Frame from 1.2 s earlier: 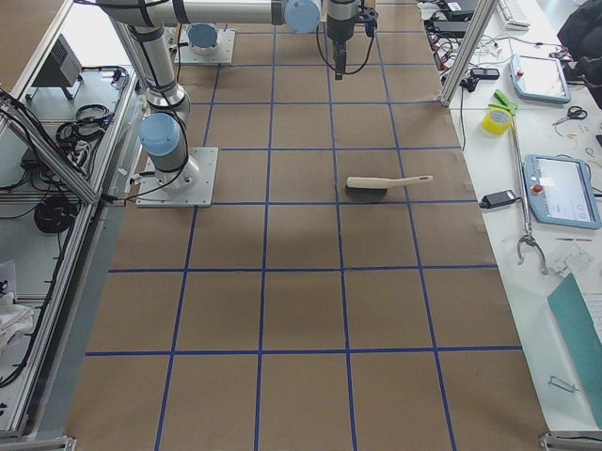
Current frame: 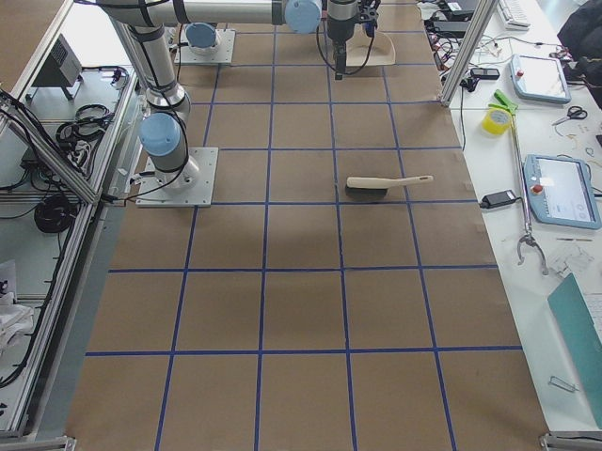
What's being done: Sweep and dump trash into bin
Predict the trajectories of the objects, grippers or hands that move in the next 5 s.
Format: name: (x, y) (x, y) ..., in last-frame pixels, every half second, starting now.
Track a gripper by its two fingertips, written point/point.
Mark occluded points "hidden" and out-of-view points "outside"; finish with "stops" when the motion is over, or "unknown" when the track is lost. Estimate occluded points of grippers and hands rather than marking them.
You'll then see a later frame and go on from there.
robot's left gripper: (359, 25)/(366, 24) (359, 29)/(366, 29) (358, 30)/(365, 30) (358, 32)/(365, 32) (357, 31)/(364, 30) (354, 23)/(370, 22) outside/(370, 2) outside outside outside outside

